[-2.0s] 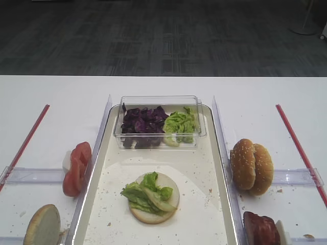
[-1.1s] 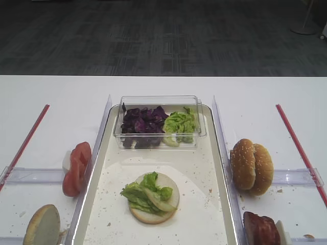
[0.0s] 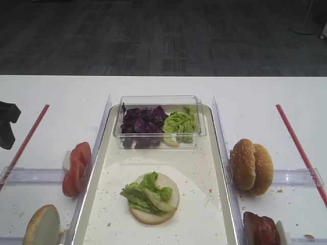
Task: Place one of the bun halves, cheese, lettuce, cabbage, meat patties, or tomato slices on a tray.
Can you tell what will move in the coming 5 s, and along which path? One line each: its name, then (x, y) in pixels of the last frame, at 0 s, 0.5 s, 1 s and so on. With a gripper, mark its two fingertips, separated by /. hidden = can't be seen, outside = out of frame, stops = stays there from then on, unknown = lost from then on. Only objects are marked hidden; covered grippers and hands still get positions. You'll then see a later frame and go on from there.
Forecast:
robot's left gripper: outside/(5, 144) (5, 147)/(28, 147) (13, 149)/(36, 148) (34, 147)/(57, 148) (57, 148)/(80, 150) (68, 155)/(90, 158) (76, 160)/(94, 161) (79, 162)/(94, 164) (78, 161)/(87, 162) (82, 161)/(85, 161) (82, 161)/(84, 161)

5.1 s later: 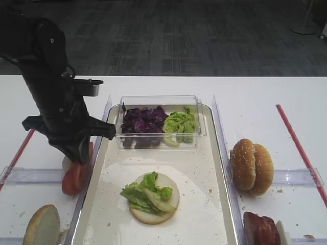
tomato slice: (82, 165) (84, 152) (86, 138) (122, 135) (144, 139) (158, 173) (157, 179) (155, 185) (154, 189) stops
robot's left gripper: (82, 161)/(84, 161) (83, 142)/(85, 142) (84, 132)/(86, 132) (119, 130)/(121, 130) (141, 132)/(143, 131) (154, 169)/(156, 168) (152, 172)/(154, 171) (148, 178)/(150, 177) (150, 186)/(151, 185) (153, 184)/(154, 183) (151, 186)/(154, 183)

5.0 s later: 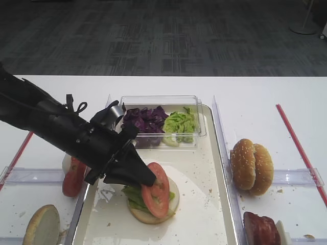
tomato slice: (155, 190) (153, 194) (151, 194) (153, 193) (151, 196) stops
robot's left gripper: (152, 186)/(154, 184) (147, 190)/(158, 181) (145, 192)/(160, 179) (140, 181)/(157, 168) (136, 152)/(154, 141) (130, 136)/(149, 127) (94, 136)/(115, 132) (36, 121)/(61, 124) outside/(11, 119) outside/(16, 113) outside

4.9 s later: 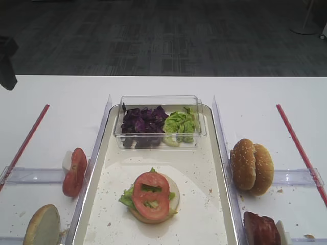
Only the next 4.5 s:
robot's left gripper: outside/(6, 85) outside outside outside stops

